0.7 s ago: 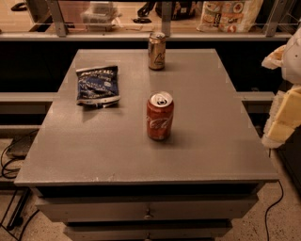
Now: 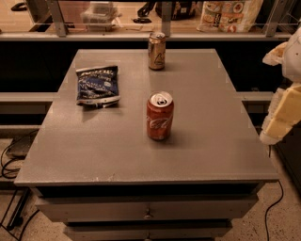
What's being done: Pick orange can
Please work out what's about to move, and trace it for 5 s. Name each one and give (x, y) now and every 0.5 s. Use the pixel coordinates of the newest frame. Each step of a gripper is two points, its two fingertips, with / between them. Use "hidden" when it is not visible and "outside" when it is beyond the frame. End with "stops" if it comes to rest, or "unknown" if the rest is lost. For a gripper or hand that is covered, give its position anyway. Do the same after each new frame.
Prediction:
robot gripper: (265, 140)/(264, 61) (250, 123)/(257, 50) (235, 106)/(251, 38) (217, 90)/(240, 29) (194, 76)/(221, 24) (171, 63)/(202, 18) (159, 59)/(192, 21) (152, 60)/(185, 27) (145, 58)/(175, 32) (139, 55)/(167, 36) (137, 54)/(161, 38)

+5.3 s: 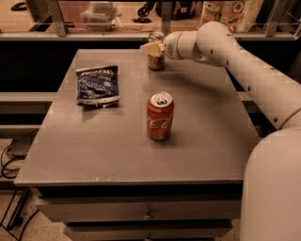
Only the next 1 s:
orange can: (156, 51) (153, 37) (148, 11)
robot gripper: (142, 48)/(153, 40) (141, 33)/(149, 28) (135, 6)/(143, 1)

